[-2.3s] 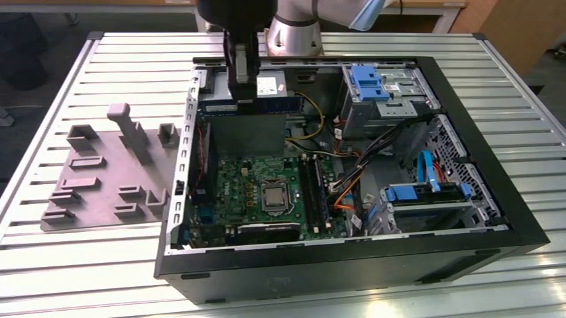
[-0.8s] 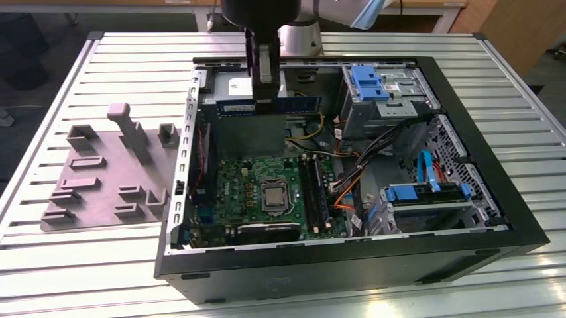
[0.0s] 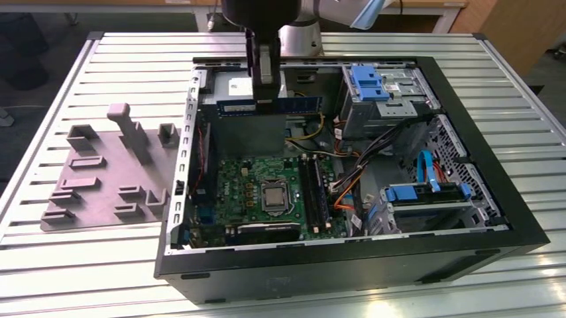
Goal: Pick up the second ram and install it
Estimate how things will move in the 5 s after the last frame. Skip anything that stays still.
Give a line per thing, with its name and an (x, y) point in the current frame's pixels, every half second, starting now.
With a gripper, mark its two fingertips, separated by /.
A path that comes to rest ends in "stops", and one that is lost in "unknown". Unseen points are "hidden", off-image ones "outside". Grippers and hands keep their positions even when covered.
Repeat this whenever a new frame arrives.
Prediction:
blue RAM stick: (270, 106) (266, 106) (264, 107) (262, 107) (261, 107) (261, 107) (260, 107) (256, 107) stops
gripper: (264, 116)/(264, 118) (260, 116)/(260, 118) (260, 116)/(260, 118) (258, 116)/(258, 118) (257, 116)/(257, 118) (256, 116)/(256, 118) (256, 116)/(256, 118) (253, 116)/(253, 118) stops

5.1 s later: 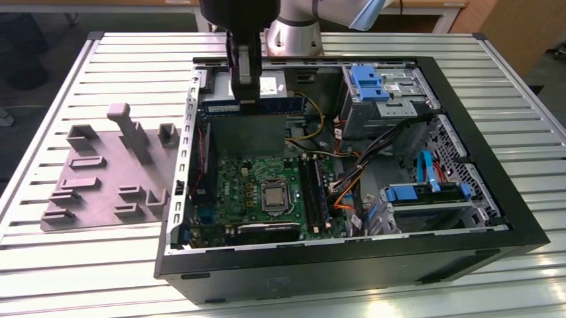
blue RAM stick: (253, 107) (250, 107) (247, 107) (244, 107) (245, 107) (249, 107) (254, 107) (258, 107) (263, 107) (268, 107) (274, 107)
gripper: (249, 116)/(249, 118) (249, 116)/(249, 118) (239, 116)/(239, 118) (238, 116)/(238, 119) (238, 116)/(238, 119) (238, 116)/(238, 119) (239, 116)/(239, 119) (248, 116)/(248, 118) (259, 116)/(259, 118) (269, 115)/(268, 117) (277, 115)/(277, 117)

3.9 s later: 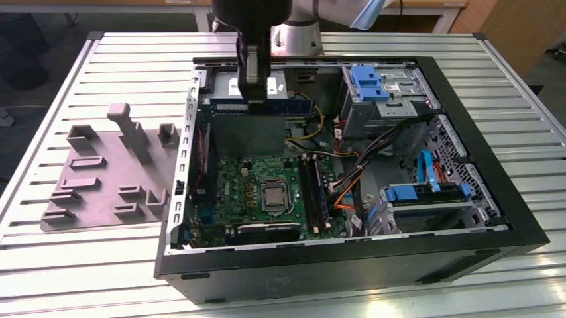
blue RAM stick: (262, 107) (267, 107) (273, 107) (278, 107) (284, 107) stops
gripper: (257, 116)/(256, 118) (267, 115)/(266, 118) (276, 115)/(276, 117) stops

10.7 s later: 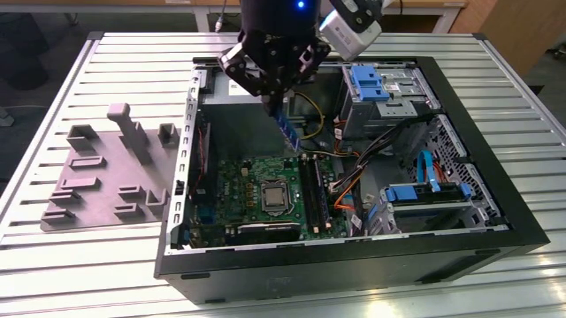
gripper: (274, 116)/(271, 117) (274, 116)/(271, 117) (274, 116)/(271, 117) (273, 116)/(270, 117) (274, 116)/(270, 116) (274, 116)/(271, 116) (274, 116)/(271, 116) (274, 116)/(271, 116) (274, 116)/(271, 116) (281, 117)/(278, 117) (291, 117)/(288, 117)

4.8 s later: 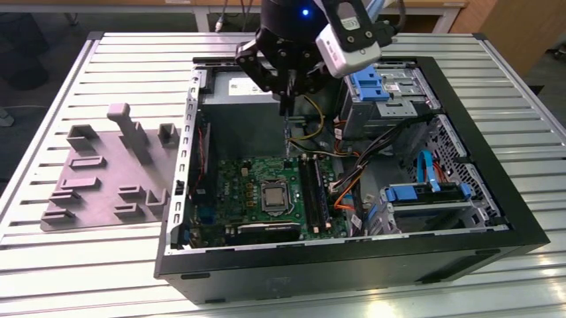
blue RAM stick: (287, 121) (291, 121) (296, 122) (301, 122) (302, 122) (302, 123) (302, 125) (306, 130) (310, 136) (314, 142) (317, 148)
gripper: (287, 117)/(284, 117) (297, 118)/(294, 117) (301, 118)/(298, 118) (302, 118)/(299, 118) (302, 118)/(299, 118) (303, 118)/(300, 118) (302, 122)/(299, 122) (302, 126)/(299, 126) (304, 130)/(301, 130) (312, 134)/(309, 134) (315, 137)/(312, 137)

